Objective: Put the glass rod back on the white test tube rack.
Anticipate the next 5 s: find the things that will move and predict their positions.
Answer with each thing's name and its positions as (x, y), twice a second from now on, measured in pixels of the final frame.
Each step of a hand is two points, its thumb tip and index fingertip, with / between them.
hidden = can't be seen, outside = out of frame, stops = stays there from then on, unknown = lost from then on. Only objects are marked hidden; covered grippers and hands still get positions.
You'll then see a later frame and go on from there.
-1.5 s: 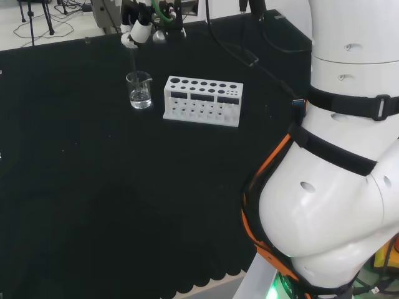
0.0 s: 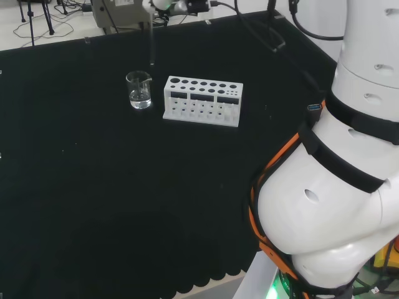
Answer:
glass rod: (152, 31) (176, 31) (200, 30) (219, 31) (224, 37) (222, 46) (219, 52) (221, 54) (223, 58) stops
five-fingered robot hand: (148, 4)/(149, 0) (173, 4)/(174, 0) (198, 4)/(199, 0) (217, 5)/(218, 0) (222, 12)/(224, 4) (220, 21)/(223, 12) (217, 25)/(222, 16) (219, 28)/(223, 19) (222, 32)/(225, 22) stops

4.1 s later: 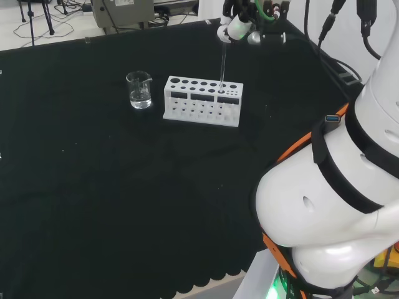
glass rod: (223, 59) (223, 59) (224, 59) (223, 64) (223, 71) (223, 75) (223, 78) stops
five-fingered robot hand: (222, 32)/(225, 23) (222, 32)/(225, 23) (223, 32)/(226, 24) (222, 39)/(225, 30) (221, 46)/(224, 36) (221, 50)/(223, 41) (221, 52)/(224, 43) (221, 53)/(224, 45) (223, 54)/(223, 44) (227, 54)/(222, 42) (230, 53)/(223, 39)

